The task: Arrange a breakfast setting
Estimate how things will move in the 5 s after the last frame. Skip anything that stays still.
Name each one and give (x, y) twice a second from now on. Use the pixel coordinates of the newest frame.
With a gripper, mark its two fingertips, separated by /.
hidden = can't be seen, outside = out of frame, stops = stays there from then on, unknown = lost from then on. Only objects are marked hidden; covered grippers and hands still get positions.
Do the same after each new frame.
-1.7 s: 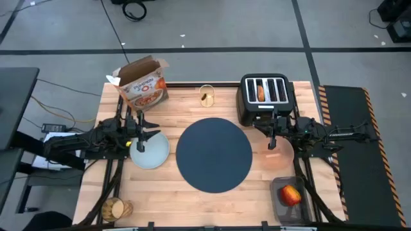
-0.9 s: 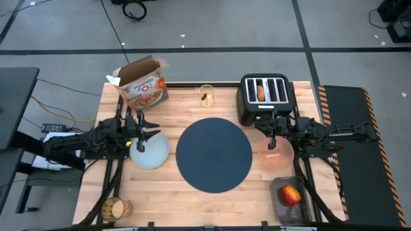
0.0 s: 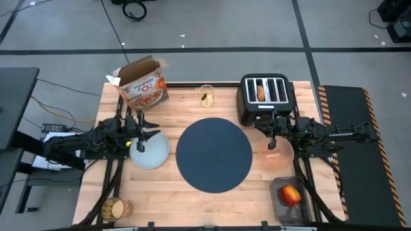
robot's left gripper: (160, 126)/(161, 131) (160, 126)/(161, 131) (160, 126)/(160, 131) (157, 122)/(157, 127) (162, 119)/(161, 121) (170, 117)/(170, 118) (171, 101)/(171, 102) (148, 63)/(155, 70) (143, 70)/(150, 79) (135, 74)/(143, 82) (138, 76)/(146, 83)
robot's right gripper: (253, 125)/(253, 124) (253, 125)/(253, 124) (253, 125)/(253, 124) (253, 125)/(253, 124) (255, 121)/(256, 120) (259, 117)/(259, 115) (259, 114)/(260, 112) (259, 116)/(261, 110) stops

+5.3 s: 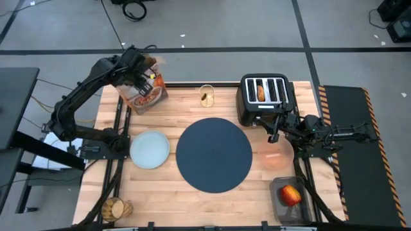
open cereal box: (140, 84) (138, 82) (155, 92) (172, 102) (172, 99) (170, 97) stops
robot's left gripper: (139, 78)/(143, 82) (140, 78)/(140, 79) (152, 90)/(152, 90) (168, 100)/(168, 100) (168, 96)/(168, 96) (167, 96)/(167, 96) (167, 90)/(167, 94) (169, 82)/(168, 91) (191, 88)/(190, 99) (214, 127)/(211, 138) (219, 158)/(217, 168)
robot's right gripper: (257, 119)/(260, 109) (258, 118)/(261, 109) (258, 116)/(261, 107) (259, 115)/(262, 106) (258, 116)/(261, 107) (258, 116)/(261, 107) (258, 116)/(261, 107) (258, 116)/(261, 107) (258, 114)/(262, 106) (255, 128)/(256, 119) (250, 151)/(253, 143)

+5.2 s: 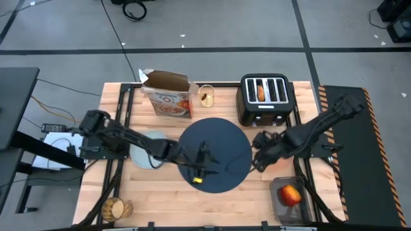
translucent pink bowl: (275, 153) (275, 153) (274, 154) (255, 155) (236, 156) (217, 157) (217, 155) (216, 153) (215, 151) (214, 149) (214, 148)
robot's left gripper: (220, 164)/(218, 173) (211, 184)/(210, 192) (205, 197)/(203, 206) (200, 205)/(198, 215) (188, 194)/(187, 204) (183, 188)/(182, 198) (186, 180)/(186, 191) (186, 180)/(186, 190) (186, 180)/(186, 190) (187, 170)/(189, 179) (180, 125)/(183, 135)
robot's right gripper: (256, 160)/(261, 153) (258, 167)/(264, 161) (262, 167)/(264, 165) (267, 166)/(267, 166) (245, 172)/(244, 172) (235, 165)/(234, 165) (236, 162)/(236, 162) (231, 157)/(230, 157) (230, 158)/(227, 157) (239, 157)/(235, 151) (247, 157)/(245, 150)

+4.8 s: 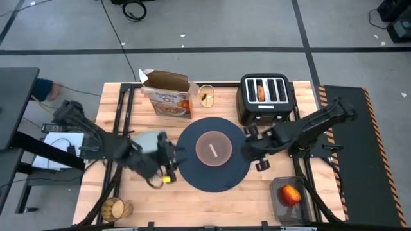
open cereal box: (170, 94) (170, 94) (170, 94) (170, 94) (169, 97) (169, 99) (169, 100) (170, 99) (173, 99) (174, 101) (175, 102)
robot's left gripper: (187, 148)/(189, 158) (169, 94)/(175, 109) (166, 82)/(171, 98) (162, 84)/(166, 98) (157, 97)/(159, 106) (167, 105)/(167, 114) (172, 105)/(172, 110) (170, 104)/(171, 105) stops
robot's right gripper: (248, 154)/(246, 147) (245, 157)/(243, 150) (237, 149)/(236, 142) (233, 143)/(232, 135) (232, 137)/(232, 129) (230, 134)/(230, 125) (226, 136)/(225, 127) (216, 126)/(217, 115) (207, 121)/(211, 107) (202, 119)/(205, 103) (197, 124)/(198, 108)

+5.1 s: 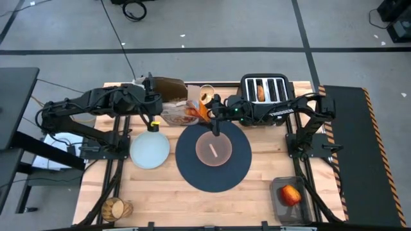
open cereal box: (175, 102) (174, 101) (172, 98) (171, 98) (171, 97) (176, 90) (181, 84) (185, 85) (188, 88) (191, 90) (189, 85)
robot's left gripper: (173, 104)/(173, 104) (169, 101)/(169, 102) (164, 97)/(165, 97) (166, 96)/(166, 97) (159, 93)/(160, 101) (146, 87)/(149, 105) (126, 80)/(129, 99) (156, 90)/(160, 107) (178, 101)/(178, 119) (176, 98)/(177, 115) (163, 86)/(166, 103)
robot's right gripper: (197, 124)/(198, 109) (199, 123)/(200, 107) (198, 120)/(199, 104) (197, 118)/(198, 105) (197, 117)/(198, 104) (201, 115)/(202, 102) (210, 109)/(211, 96) (219, 111)/(220, 96) (221, 117)/(219, 101) (220, 111)/(220, 96) (221, 108)/(221, 93)

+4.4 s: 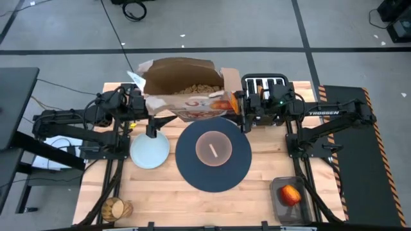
open cereal box: (191, 90) (190, 86) (188, 82) (188, 81) (191, 79) (194, 86) (193, 87) (190, 86) (185, 79) (179, 73) (178, 65)
robot's left gripper: (177, 99)/(178, 117) (164, 88)/(167, 105) (162, 85)/(166, 100) (163, 97)/(163, 100) (167, 85)/(173, 104) (171, 90)/(173, 110) (187, 93)/(187, 114) (188, 95)/(188, 111) (184, 88)/(185, 103) (173, 79)/(174, 95) (182, 76)/(183, 91)
robot's right gripper: (220, 113)/(220, 98) (220, 108)/(221, 93) (220, 109)/(220, 94) (221, 109)/(220, 94) (221, 108)/(221, 93) (223, 110)/(221, 95) (222, 111)/(220, 96) (221, 110)/(220, 95) (222, 104)/(223, 84) (226, 98)/(226, 76) (223, 102)/(220, 80)

